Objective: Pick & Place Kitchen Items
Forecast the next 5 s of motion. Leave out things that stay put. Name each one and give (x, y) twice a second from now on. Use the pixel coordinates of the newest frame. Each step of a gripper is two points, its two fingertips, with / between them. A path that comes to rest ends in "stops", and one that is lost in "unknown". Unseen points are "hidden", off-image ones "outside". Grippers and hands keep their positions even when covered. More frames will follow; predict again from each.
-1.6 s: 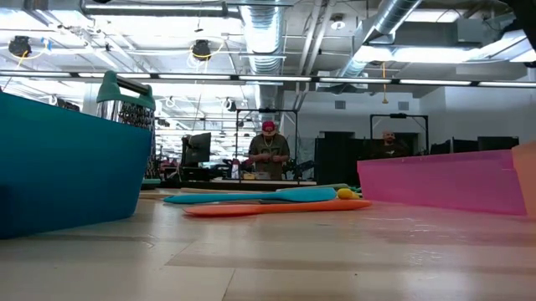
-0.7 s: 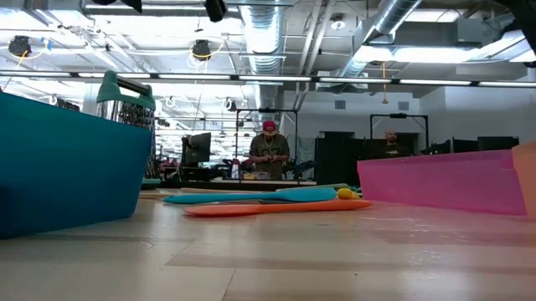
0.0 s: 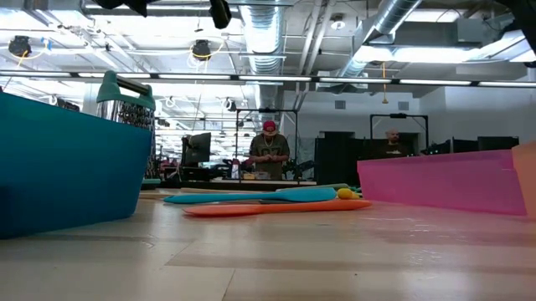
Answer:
red slotted spoon: hidden hidden hidden hidden (207, 4) (162, 5) (92, 17) (68, 35) (57, 53) (59, 70) (59, 79)
robot's left gripper: outside outside outside outside outside outside (145, 5)/(145, 4) (106, 13)/(106, 11) (107, 33)/(107, 31) (106, 50)/(106, 49) (105, 62)/(105, 60)

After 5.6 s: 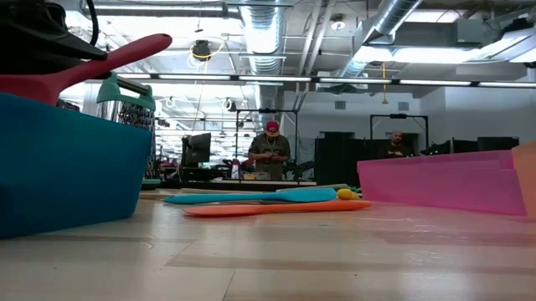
red slotted spoon: (59, 80) (57, 71) (56, 70) (85, 117) (95, 132) stops
robot's left gripper: (107, 63)/(107, 61) (96, 53)/(96, 51) (86, 60)/(83, 49) (92, 56)/(81, 20) (108, 9)/outside (169, 17)/outside (209, 22)/(212, 9) (228, 96)/(236, 80) (209, 152)/(223, 140) (197, 169)/(212, 158) (186, 191)/(200, 185)

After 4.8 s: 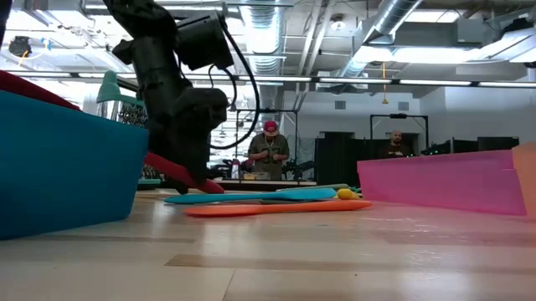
red slotted spoon: (96, 131) (94, 133) (73, 99) (48, 55) (22, 10) (42, 4) (75, 4) (126, 0) (137, 0) hidden hidden
robot's left gripper: (188, 191)/(203, 183) (192, 187)/(197, 185) (210, 76)/(215, 71) (161, 20)/(163, 13) outside (144, 12)/(146, 2) (148, 2)/outside (153, 8)/(155, 1) (153, 9)/(154, 3) (180, 1)/outside outside
robot's right gripper: outside outside outside outside outside outside outside outside outside/(202, 15) outside/(201, 13) outside

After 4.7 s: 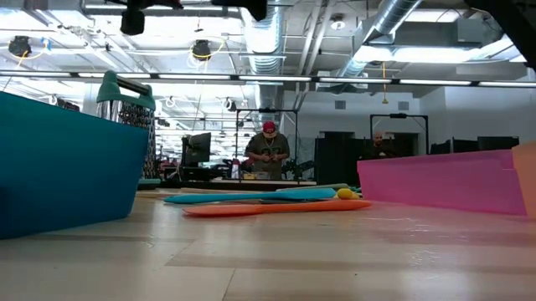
red slotted spoon: hidden hidden hidden hidden hidden hidden hidden (312, 5) (232, 18) (29, 25) (9, 63)
robot's left gripper: (183, 1)/outside outside outside outside outside outside outside outside outside outside outside
robot's right gripper: outside/(209, 6) outside outside outside outside outside outside outside (218, 0)/(218, 4) outside outside

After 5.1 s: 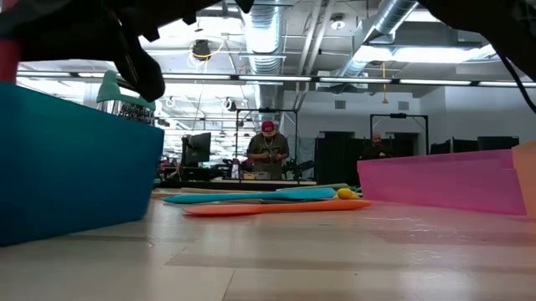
red slotted spoon: (5, 71) (42, 84) (64, 88) (75, 88) hidden hidden hidden hidden hidden hidden hidden
blue plastic bin: (73, 166) (82, 165) (85, 163) (85, 163) (86, 163) (87, 164) (89, 164) (89, 164) (89, 164) (89, 164) (76, 165)
robot's left gripper: outside outside outside outside outside outside outside (160, 22)/(160, 22) (178, 95)/(178, 95) (235, 120)/(235, 120) (188, 160)/(188, 160)
robot's right gripper: outside (27, 67)/(33, 73) (46, 63)/(51, 69) (63, 53)/(68, 59) (48, 80)/(53, 86) (41, 78)/(55, 94) (48, 41)/(81, 87) outside outside outside outside

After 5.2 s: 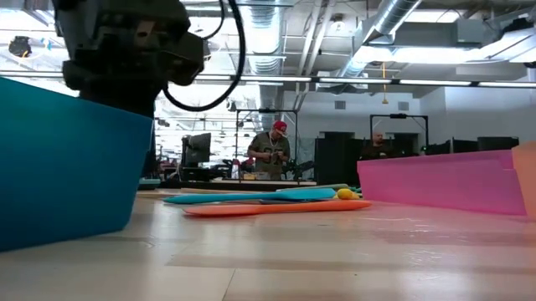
light blue spatula: (253, 196) (253, 196) (253, 196) (253, 196) (253, 196) (253, 196) (254, 196) (248, 131) (243, 67) (239, 15) hidden
robot's left gripper: (147, 169)/(148, 169) (214, 51)/(214, 51) (283, 17)/outside (282, 140)/(286, 132) (256, 154)/(254, 146) (245, 193)/(244, 194) (242, 196)/(240, 203) (241, 194)/(241, 194) (256, 99)/(256, 98) outside outside

